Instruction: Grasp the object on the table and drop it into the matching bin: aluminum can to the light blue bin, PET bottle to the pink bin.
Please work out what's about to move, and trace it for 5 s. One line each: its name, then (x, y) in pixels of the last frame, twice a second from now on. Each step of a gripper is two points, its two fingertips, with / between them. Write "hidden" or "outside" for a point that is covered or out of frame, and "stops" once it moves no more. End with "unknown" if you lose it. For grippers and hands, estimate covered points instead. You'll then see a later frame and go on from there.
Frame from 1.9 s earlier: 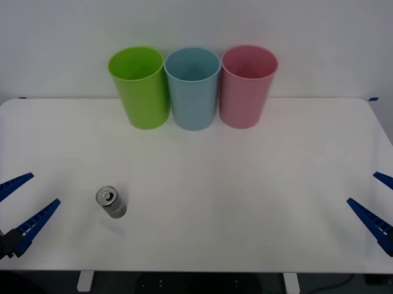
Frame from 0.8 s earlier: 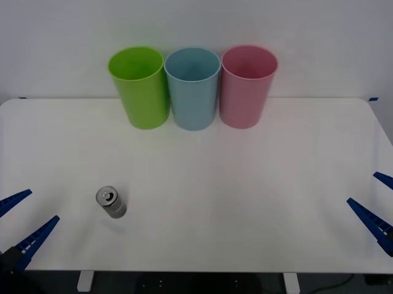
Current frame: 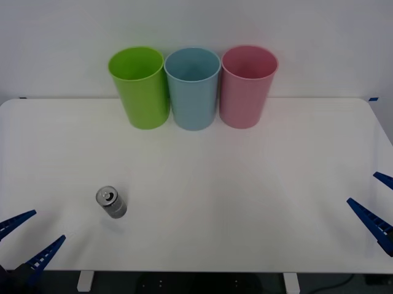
silver and black aluminum can: (111, 202) (111, 202) (111, 202) (111, 202) (111, 202) (110, 201) (110, 201) (110, 199) (114, 188) (118, 167) (105, 141)
robot's left gripper: (61, 235)/(34, 212) (83, 226)/(58, 204) (101, 216)/(76, 196) (117, 209)/(92, 190) (128, 204)/(103, 185) (132, 203)/(108, 184) (123, 197)/(115, 191) (120, 193)/(118, 191) (124, 179)/(123, 178) (132, 158)/(130, 156) (114, 135)/(113, 134)

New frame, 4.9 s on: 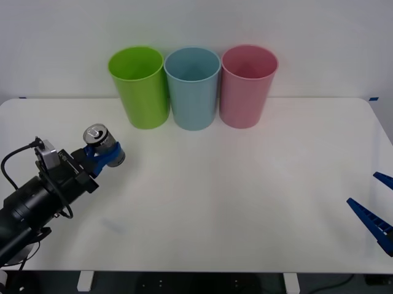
silver and black aluminum can: (104, 145) (108, 111) (113, 78) (132, 61) (151, 43) (169, 33) (185, 26) (186, 25) (192, 57) hidden hidden
robot's left gripper: (116, 138)/(115, 137) (110, 110)/(108, 109) (125, 67)/(123, 66) (142, 45)/(140, 44) (159, 33)/(157, 33) (177, 23)/(175, 23) (190, 18)/(188, 18) (190, 16)/(188, 16) (199, 16)/(180, 16) (211, 18)/(175, 17) (211, 20)/(176, 20)

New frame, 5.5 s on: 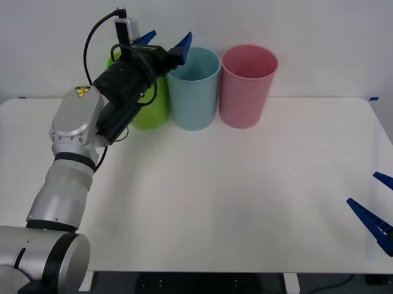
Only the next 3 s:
robot's left gripper: (187, 32)/(154, 30) (156, 53)/(125, 46) (119, 78)/(90, 66) (86, 106)/(58, 88) (60, 137)/(33, 117) (39, 163)/(12, 139) (34, 173)/(7, 149)

